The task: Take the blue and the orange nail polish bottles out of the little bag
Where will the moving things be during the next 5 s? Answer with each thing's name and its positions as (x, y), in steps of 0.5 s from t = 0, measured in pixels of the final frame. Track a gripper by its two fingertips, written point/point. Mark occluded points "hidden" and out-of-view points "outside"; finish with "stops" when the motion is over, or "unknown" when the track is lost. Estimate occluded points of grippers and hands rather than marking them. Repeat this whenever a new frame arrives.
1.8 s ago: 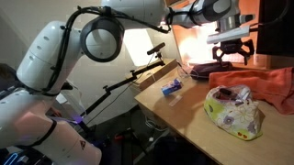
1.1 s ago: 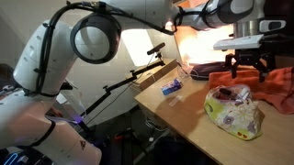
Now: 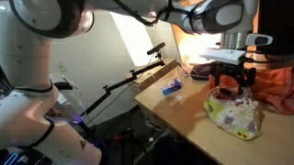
gripper: (240, 94)/(218, 86) (232, 98)/(216, 91) (232, 97)/(215, 89) (237, 94)/(216, 84) (234, 99)/(217, 89) (234, 98)/(224, 92) (235, 100)/(225, 94) (226, 103)/(226, 102) (229, 96)/(228, 96) (232, 88)/(231, 87) (239, 91)/(229, 86)

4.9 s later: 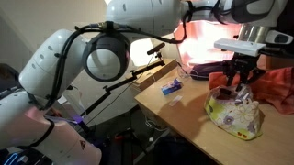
gripper: (238, 91)/(229, 87) (247, 94)/(226, 84) (249, 97)/(227, 86) (248, 97)/(227, 86) (250, 98)/(228, 87) (250, 98)/(228, 87) (261, 96)/(237, 87) (266, 94)/(240, 87) (262, 96)/(237, 89) (264, 91)/(237, 89) (246, 89)/(222, 90)

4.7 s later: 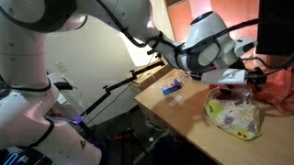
gripper: (259, 89)/(233, 89) (244, 90)/(220, 90) (244, 91)/(220, 91) (249, 93)/(224, 92) (249, 94)/(225, 93) (244, 89)/(220, 91) (237, 91)/(215, 93) (236, 91)/(214, 92) (239, 96)/(216, 95) (247, 102)/(221, 99) (248, 103)/(222, 99)

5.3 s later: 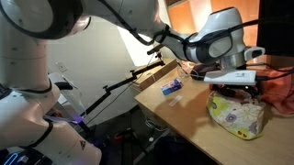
gripper: (253, 102)/(226, 99) (264, 103)/(237, 101) (261, 101)/(249, 101) (258, 86)/(256, 86) (254, 76)/(250, 77) (259, 85)/(240, 88) (259, 90)/(233, 92) (259, 92)/(233, 93) (261, 94)/(235, 95) (262, 96)/(238, 96) (257, 97)/(248, 97)

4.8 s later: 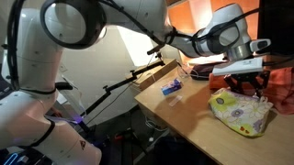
gripper: (259, 96)/(244, 96) (254, 95)/(254, 95) (255, 88)/(253, 88) (261, 89)/(244, 90) (266, 89)/(239, 90) (264, 91)/(240, 92) (262, 92)/(242, 92) (262, 93)/(243, 93) (265, 92)/(240, 93) (263, 89)/(236, 91) (257, 91)/(231, 94)

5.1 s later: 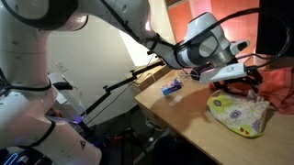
gripper: (256, 91)/(230, 94) (253, 93)/(228, 95) (251, 93)/(226, 96) (246, 93)/(224, 97) (234, 99)/(226, 100) (230, 101)/(230, 101) (239, 101)/(227, 102) (250, 99)/(225, 101) (252, 100)/(226, 101) (251, 103)/(231, 103) (246, 102)/(238, 103)

